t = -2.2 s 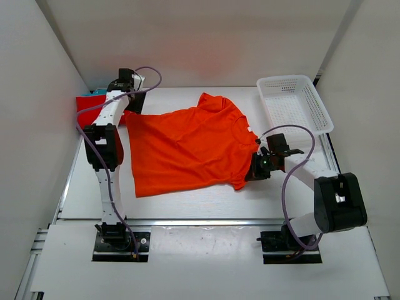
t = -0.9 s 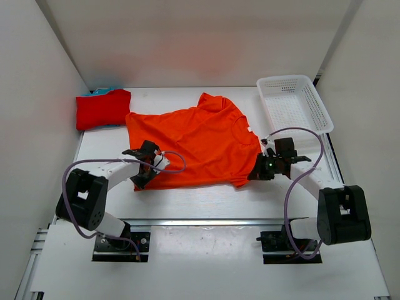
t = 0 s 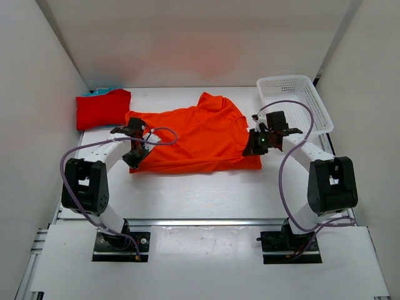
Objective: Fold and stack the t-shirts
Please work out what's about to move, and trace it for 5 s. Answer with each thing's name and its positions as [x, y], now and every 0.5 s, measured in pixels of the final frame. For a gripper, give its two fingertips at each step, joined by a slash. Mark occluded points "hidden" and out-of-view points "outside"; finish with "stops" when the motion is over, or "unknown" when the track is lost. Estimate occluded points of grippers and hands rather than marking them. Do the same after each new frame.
orange t-shirt: [196, 139] [197, 138] [197, 138] [197, 138] [197, 138] [197, 138] [197, 138] [197, 138] [197, 138] [195, 132] [192, 117]
robot's left gripper: [133, 168]/[133, 169] [135, 145]/[144, 148] [134, 153]/[143, 156] [134, 156]/[140, 158] [137, 153]/[143, 155] [143, 153]/[144, 153] [138, 149]/[138, 149] [137, 165]/[143, 167] [139, 157]/[147, 160] [143, 158]/[143, 158] [123, 74]/[123, 74]
robot's right gripper: [243, 154]/[243, 154] [238, 157]/[238, 157] [236, 155]/[236, 155] [235, 156]/[235, 156] [235, 157]/[235, 157] [234, 157]/[234, 157] [238, 159]/[238, 159] [236, 160]/[236, 160] [235, 162]/[235, 162] [236, 163]/[236, 163] [262, 72]/[262, 72]

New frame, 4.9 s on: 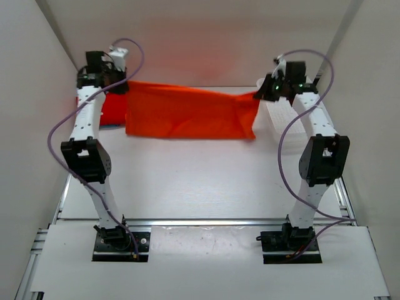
orange t-shirt: [191, 112] [196, 133] [197, 148] [192, 154] [189, 157] [189, 157] [189, 154] [189, 154] [189, 154] [189, 157] [189, 170]
robot's left gripper: [127, 89]/[127, 89] [128, 110]/[128, 110] [129, 192]/[129, 192] [126, 184]/[126, 184] [125, 181]/[125, 181] [126, 184]/[126, 184] [127, 174]/[129, 174] [112, 164]/[123, 163] [118, 183]/[132, 183] [127, 184]/[127, 184] [120, 201]/[120, 201]
robot's right gripper: [254, 96]/[254, 96] [262, 121]/[262, 121] [250, 190]/[250, 190] [243, 172]/[243, 172] [240, 165]/[240, 165] [241, 176]/[241, 176] [237, 158]/[241, 157] [244, 144]/[249, 145] [244, 181]/[257, 186] [251, 182]/[251, 182] [254, 204]/[254, 204]

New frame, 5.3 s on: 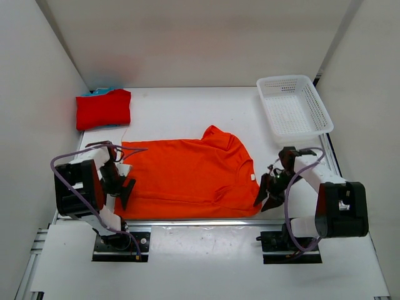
robot's left gripper: [105, 206]/[125, 210] [105, 139]/[125, 140] [117, 143]/[136, 143] [118, 143]/[134, 142] [128, 144]/[128, 144] [125, 155]/[125, 155] [128, 168]/[128, 168] stops
robot's right gripper: [254, 206]/[261, 210] [231, 107]/[237, 108] [225, 125]/[231, 126] [226, 138]/[229, 138] [230, 131]/[230, 131] [230, 146]/[232, 146] [226, 160]/[231, 160] [221, 147]/[225, 147] [219, 158]/[222, 158] [223, 154]/[228, 153] [228, 163]/[232, 164]

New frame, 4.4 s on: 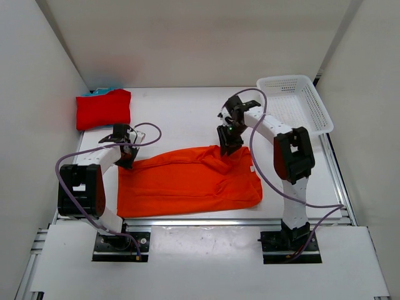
robot's left gripper: [127, 168]/[127, 168] [127, 168]/[127, 168] [127, 168]/[127, 168] [127, 168]/[127, 168] [127, 168]/[127, 168] [127, 168]/[127, 168] [127, 147]/[127, 147] [126, 163]/[126, 163] [123, 173]/[123, 173] [113, 177]/[122, 183] [110, 186]/[120, 195]
robot's right gripper: [221, 155]/[227, 155] [229, 163]/[233, 164] [227, 163]/[231, 164] [227, 164]/[232, 164] [227, 166]/[233, 167] [226, 169]/[226, 169] [233, 130]/[233, 130] [230, 160]/[230, 160] [235, 177]/[235, 177] [235, 175]/[238, 174] [218, 144]/[222, 144]

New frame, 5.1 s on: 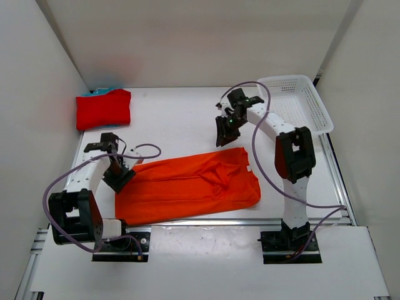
orange t-shirt: [187, 187] [187, 187] [187, 187] [186, 186] [181, 177] [174, 165] [174, 165] [174, 165] [172, 164] [179, 149] [186, 138]
robot's left gripper: [111, 184]/[120, 193] [117, 168]/[129, 176] [110, 156]/[124, 162] [107, 164]/[121, 171] [110, 175]/[111, 176] [105, 172]/[114, 175] [104, 172]/[116, 173] [103, 173]/[116, 174] [106, 167]/[118, 167] [110, 166]/[122, 167] [122, 167]/[133, 169]
robot's right gripper: [217, 145]/[221, 145] [209, 172]/[209, 172] [214, 168]/[217, 167] [236, 158]/[246, 160] [230, 138]/[231, 138] [240, 103]/[255, 104] [237, 139]/[257, 128] [236, 153]/[248, 152] [234, 152]/[238, 154] [223, 99]/[231, 101] [219, 105]/[239, 105]

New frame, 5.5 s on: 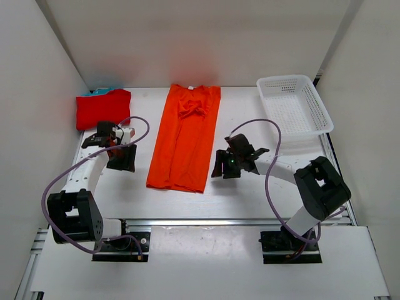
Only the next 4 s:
orange t-shirt: [186, 138] [186, 138] [188, 140] [193, 146] stops
robot's left gripper: [122, 169]/[135, 171] [123, 171]/[136, 173] [131, 172]/[143, 176] [150, 179]/[159, 187] [152, 186]/[163, 189] [152, 184]/[163, 186] [152, 183]/[163, 185] [152, 184]/[163, 186] [159, 189]/[170, 195]
robot's right gripper: [212, 176]/[223, 177] [200, 181]/[209, 183] [210, 187]/[210, 187] [226, 195]/[232, 195] [190, 181]/[198, 177] [183, 190]/[192, 187] [177, 188]/[184, 185] [185, 191]/[185, 191] [188, 191]/[192, 190]

